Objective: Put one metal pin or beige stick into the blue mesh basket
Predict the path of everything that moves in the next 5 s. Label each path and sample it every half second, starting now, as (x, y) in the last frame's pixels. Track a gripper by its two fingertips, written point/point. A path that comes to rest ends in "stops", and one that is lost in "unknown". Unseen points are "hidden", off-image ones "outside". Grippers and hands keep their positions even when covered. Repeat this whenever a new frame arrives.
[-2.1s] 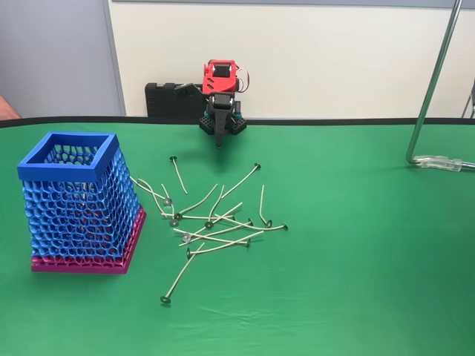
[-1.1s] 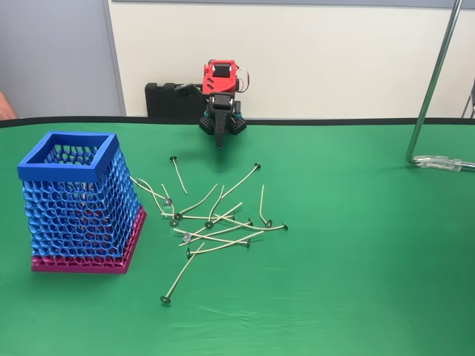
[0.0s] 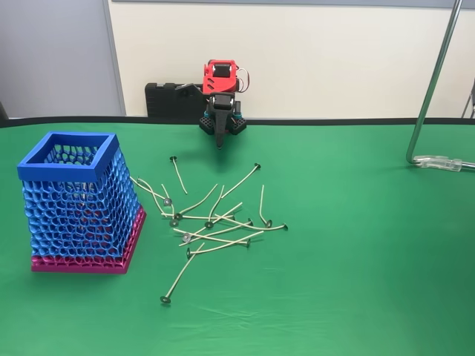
gripper: (219, 150)/(219, 150) (221, 151)/(221, 151) (221, 136)/(221, 136) (212, 118)/(212, 118) (191, 123)/(191, 123) (174, 132)/(174, 132) (170, 140)/(170, 140) (171, 147)/(171, 147) (173, 153)/(173, 156) stops

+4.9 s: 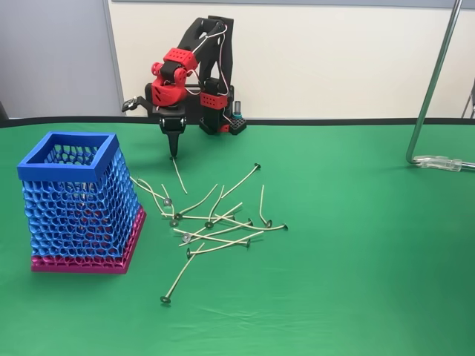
beige wick with metal base: (179, 175) (178, 174) (179, 173) (179, 172) (178, 172) (177, 168) (174, 154) (174, 125) (168, 76) (144, 75) (120, 73)
gripper: (175, 154)/(175, 157) (173, 156)/(173, 159) (171, 156)/(171, 159) (171, 156)/(170, 158) (170, 157)/(170, 159) (173, 158)/(173, 158) (172, 151)/(172, 152) (171, 134)/(171, 134) (163, 98)/(163, 98) (148, 76)/(148, 76) (115, 83)/(115, 83)

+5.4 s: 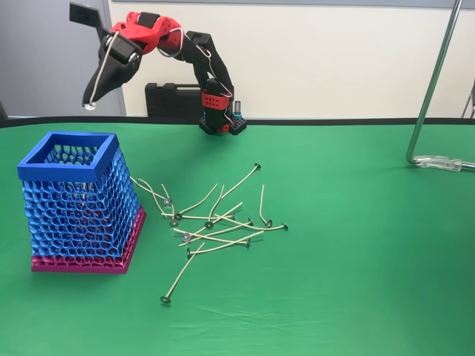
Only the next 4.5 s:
beige wick with metal base: (101, 71) (88, 81) (129, 137) (183, 204) (194, 218) stops
gripper: (84, 103)/(84, 103) (61, 115)/(61, 115) (55, 111)/(56, 91) (57, 108)/(57, 99) (133, 66)/(133, 66) (189, 85)/(189, 85) (215, 124)/(215, 124) (219, 149)/(219, 149) stops

